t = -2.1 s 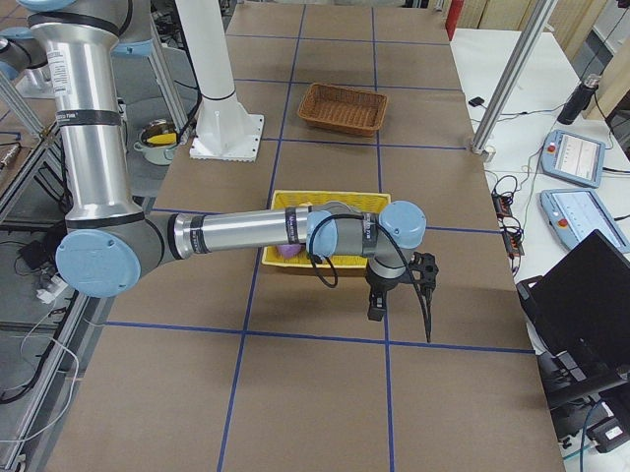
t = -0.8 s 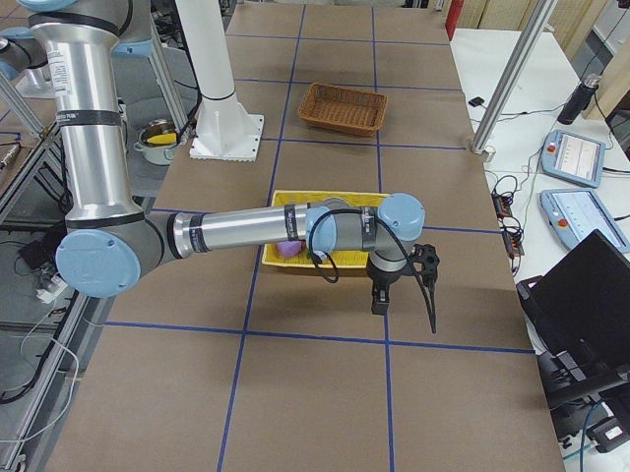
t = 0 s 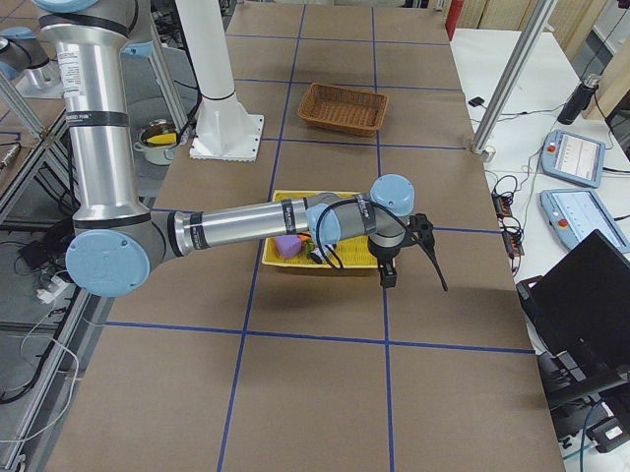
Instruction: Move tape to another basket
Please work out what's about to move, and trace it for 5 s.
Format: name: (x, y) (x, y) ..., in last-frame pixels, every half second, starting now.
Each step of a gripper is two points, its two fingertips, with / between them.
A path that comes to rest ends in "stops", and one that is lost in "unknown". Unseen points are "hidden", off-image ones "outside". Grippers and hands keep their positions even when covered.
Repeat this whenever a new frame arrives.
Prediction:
robot's right gripper: (376, 252)/(384, 282) (371, 238)/(386, 264) (368, 226)/(384, 249) (362, 211)/(379, 232) (353, 212)/(368, 233) (350, 216)/(364, 237) (350, 218)/(360, 234) (351, 225)/(355, 232) (356, 218)/(359, 224) (369, 197)/(371, 203) (383, 154)/(384, 160)

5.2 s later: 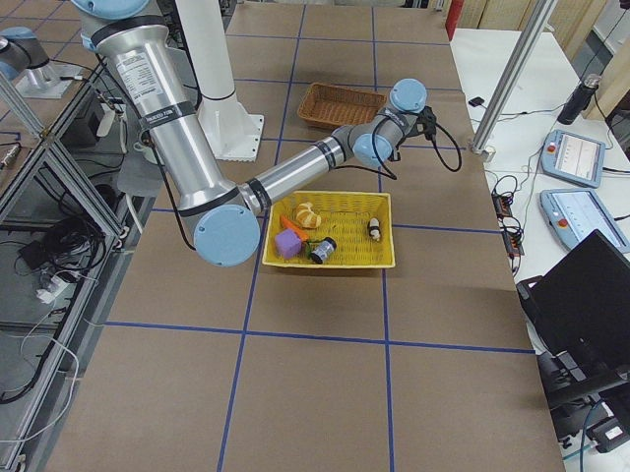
yellow tape roll: hidden hidden (367, 86) (357, 70) (345, 53) (339, 44) (336, 41) stops
robot's left gripper: outside outside (384, 2)/outside (377, 15)/(388, 1) (366, 29)/(377, 12) (352, 32)/(365, 11) (348, 32)/(361, 10) (341, 37)/(355, 15) (340, 37)/(353, 17) (342, 36)/(351, 22) (345, 34)/(349, 27)
robot's right gripper: (385, 147)/(386, 153) (382, 128)/(382, 135) (368, 105)/(367, 111) (353, 81)/(353, 87) (343, 63)/(342, 70) (337, 56)/(337, 62) (334, 53)/(334, 59) stops

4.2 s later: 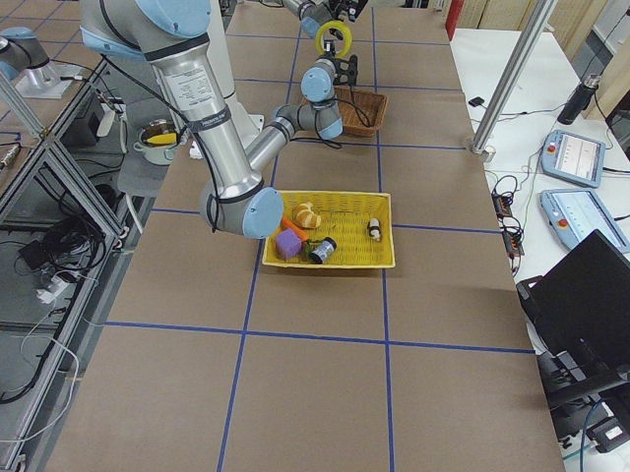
yellow tape roll: (334, 39) (334, 40) (334, 40) (335, 40) (339, 47) (344, 54) (348, 61) (340, 70) (332, 80) hidden hidden
robot's left gripper: (341, 37)/(352, 19) (344, 34)/(349, 26) (345, 34)/(349, 28) (344, 34)/(348, 29) (345, 35)/(348, 30) (351, 46)/(354, 42) (358, 58)/(359, 54) (346, 80)/(346, 79) (338, 80)/(338, 80) (338, 90)/(339, 91) (342, 100)/(342, 102)
robot's right gripper: (333, 52)/(332, 58) (331, 51)/(330, 58) (331, 43)/(330, 62) (332, 41)/(330, 68) (331, 58)/(330, 86) (360, 75)/(360, 105) (391, 91)/(391, 123) (400, 126)/(405, 156) (396, 155)/(408, 179) (379, 171)/(394, 191) (375, 174)/(389, 195)

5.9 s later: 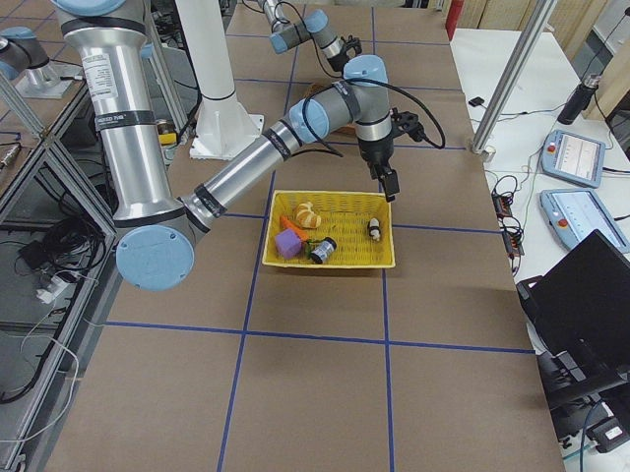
robot's left gripper: (356, 85)/(357, 94) (381, 50)/(383, 61) (384, 15)/(385, 26) outside outside outside outside stops
robot's right gripper: (376, 179)/(390, 200) (374, 201)/(393, 222) (356, 228)/(370, 254) (358, 235)/(370, 263) (353, 250)/(362, 279) (342, 268)/(349, 299) (342, 275)/(349, 307) (350, 293)/(359, 326) (354, 293)/(362, 327) (355, 286)/(362, 320) (356, 285)/(362, 319)

